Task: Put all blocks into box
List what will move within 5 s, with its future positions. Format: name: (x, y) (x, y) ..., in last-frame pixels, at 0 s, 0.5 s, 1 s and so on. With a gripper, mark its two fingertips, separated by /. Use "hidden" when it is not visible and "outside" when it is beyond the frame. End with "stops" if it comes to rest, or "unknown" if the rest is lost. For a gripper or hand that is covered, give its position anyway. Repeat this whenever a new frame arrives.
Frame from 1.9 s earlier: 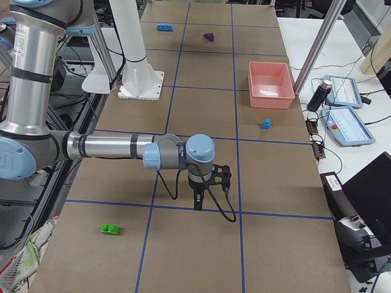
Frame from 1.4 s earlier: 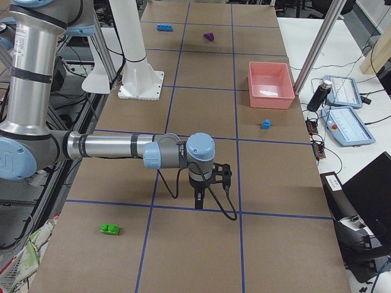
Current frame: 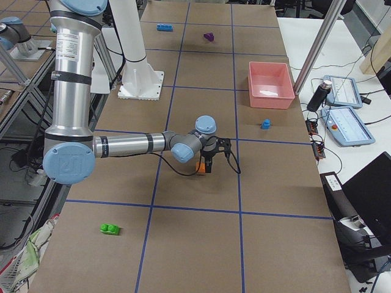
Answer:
orange block: (202, 168) (202, 168) (213, 154) (224, 139) (236, 124) (258, 96) (268, 87) (272, 84) (267, 90) (261, 96) (261, 96)
robot's left gripper: outside outside outside outside outside outside/(232, 2) (237, 1)/(234, 5) (237, 5)/(233, 9) (230, 16)/(225, 20) (220, 25)/(213, 29) (214, 32)/(206, 36)
robot's right gripper: (211, 156)/(210, 171) (206, 161)/(205, 175) (203, 164)/(202, 171) (209, 153)/(209, 159) (236, 123)/(236, 128) (260, 93)/(260, 97) (275, 80)/(275, 83) (271, 84)/(271, 87) (271, 75)/(271, 85) (273, 73)/(273, 84) (273, 76)/(274, 87)

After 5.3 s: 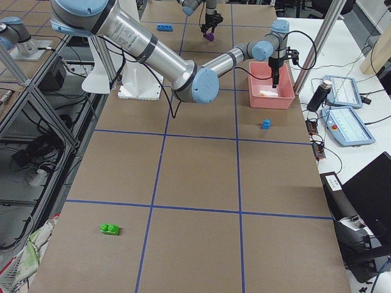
purple block: (209, 37) (209, 36) (211, 36) (231, 39) (251, 42) (266, 47) hidden hidden hidden hidden (267, 79)
small blue block: (266, 125) (266, 125) (266, 125) (266, 125) (266, 125) (266, 125) (266, 125) (266, 125) (267, 123) (276, 108) (285, 93)
robot's left gripper: (212, 34)/(204, 37) (210, 36)/(206, 39) (212, 35)/(209, 37) (226, 32)/(225, 34) (248, 39)/(248, 41) (268, 47)/(269, 49) (269, 54)/(273, 58) (266, 54)/(272, 61) (266, 54)/(272, 61) (266, 55)/(272, 61) (263, 53)/(266, 60)
robot's right gripper: (273, 78)/(274, 88) (271, 80)/(273, 91) (271, 84)/(272, 95) (269, 101)/(272, 112) (266, 116)/(269, 127) (267, 121)/(270, 133) (268, 118)/(272, 130) (268, 116)/(271, 127) (265, 119)/(268, 129) (266, 123)/(267, 127) (286, 98)/(285, 102)

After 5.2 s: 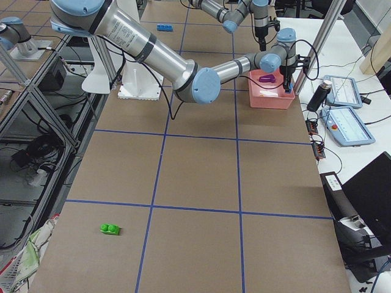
small blue block: (288, 88) (275, 88) (262, 88) (257, 89) stops
robot's left gripper: (262, 50)/(263, 57) (259, 41)/(259, 46) (250, 36)/(250, 41) (232, 28)/(231, 32) (209, 21)/(209, 25) (188, 16)/(187, 21) (177, 17)/(176, 23) (172, 22)/(169, 28) (170, 26)/(168, 30) stops
robot's right gripper: (289, 86)/(287, 91) (277, 78)/(275, 82) (272, 71)/(270, 81) (261, 85)/(261, 96) (238, 108)/(239, 121) (217, 126)/(219, 140) (213, 130)/(214, 144) (211, 130)/(212, 144) (208, 128)/(210, 142) stops

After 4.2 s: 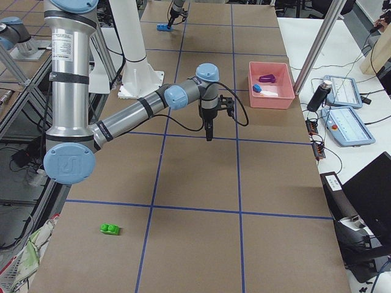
long blue block: (164, 27) (164, 27) (164, 27) (164, 26) (178, 26) (203, 26) (227, 30) (251, 44) (265, 58) (263, 75) (261, 84)
robot's left gripper: (170, 26)/(168, 30) (170, 27)/(167, 30) (169, 28)/(167, 31) (168, 28)/(166, 30) (180, 28)/(179, 30) (205, 25)/(205, 25) (234, 28)/(235, 28) (265, 41)/(268, 42) (270, 56)/(273, 58) (264, 58)/(270, 64) (254, 44)/(254, 52)
robot's right gripper: (208, 126)/(209, 141) (208, 126)/(209, 140) (208, 125)/(210, 139) (209, 123)/(210, 138) (210, 123)/(211, 138) (211, 122)/(213, 136) (213, 121)/(214, 135) (213, 120)/(215, 134) (214, 120)/(215, 134) (213, 124)/(215, 138) (200, 147)/(202, 162)

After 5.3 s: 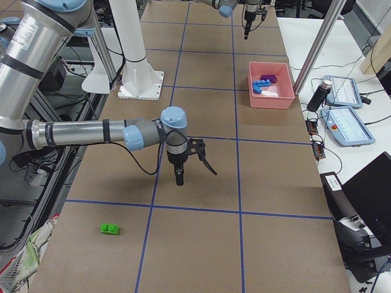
green block: (110, 230) (110, 230) (110, 230) (110, 230) (110, 230) (110, 230) (115, 226) (125, 219) (135, 212) (175, 190) (221, 165)
robot's left gripper: (248, 34)/(246, 41) (242, 21)/(238, 27) (241, 18)/(237, 25) stops
robot's right gripper: (182, 166)/(183, 183) (147, 201)/(146, 221) (118, 219)/(112, 241) (114, 217)/(108, 239) (119, 216)/(115, 237) (115, 217)/(111, 239) (112, 222)/(109, 237) (112, 229)/(111, 237) (133, 211)/(132, 218) (184, 190)/(184, 197) (228, 162)/(228, 169)

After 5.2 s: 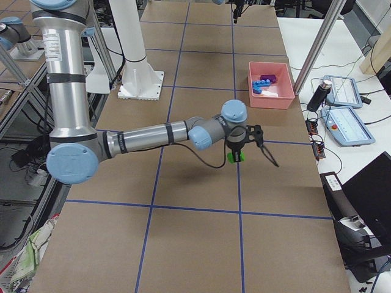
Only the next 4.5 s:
green block: (236, 157) (265, 110) (271, 95) (275, 83) (278, 92) (279, 97) hidden hidden hidden (279, 97)
robot's left gripper: (239, 18)/(235, 24) (239, 18)/(235, 24) (239, 18)/(235, 24) (239, 19)/(235, 24) (239, 19)/(235, 25) (239, 18)/(235, 24) (241, 9)/(237, 15) outside/(235, 3) outside outside
robot's right gripper: (239, 150)/(240, 157) (266, 106)/(266, 112) (276, 82)/(276, 86) (275, 82)/(275, 86) (275, 78)/(275, 87) (273, 81)/(275, 91) (248, 119)/(253, 133) (214, 158)/(218, 175) (192, 179)/(194, 199) (192, 181)/(193, 201)

